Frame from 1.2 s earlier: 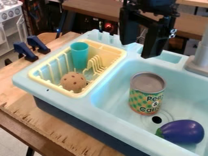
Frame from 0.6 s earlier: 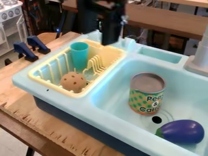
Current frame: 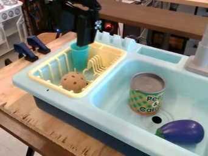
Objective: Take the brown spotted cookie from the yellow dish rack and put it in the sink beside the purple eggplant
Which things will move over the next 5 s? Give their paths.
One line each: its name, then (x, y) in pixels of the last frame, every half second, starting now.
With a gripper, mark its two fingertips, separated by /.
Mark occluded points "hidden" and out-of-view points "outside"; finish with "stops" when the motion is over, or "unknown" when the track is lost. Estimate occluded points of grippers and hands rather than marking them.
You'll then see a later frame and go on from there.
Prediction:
brown spotted cookie: (73, 82) (73, 82) (73, 82) (73, 82) (73, 82) (74, 82) (76, 82) (88, 68) (107, 45) (146, 84) (161, 113)
black robot gripper: (67, 32)/(84, 45) (63, 33)/(78, 45) (61, 47)/(78, 58) (60, 61)/(77, 71) (60, 71)/(76, 81) (66, 77)/(81, 88) (68, 78)/(82, 89) (80, 64)/(92, 75) (99, 39)/(110, 52) (138, 77)/(150, 93) (153, 103)/(166, 123)

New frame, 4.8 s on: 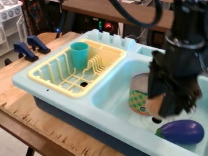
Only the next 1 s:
brown spotted cookie: (162, 106) (158, 120) (146, 120)
black robot gripper: (154, 97)/(167, 116) (150, 109)/(162, 130) (139, 108)/(153, 129)

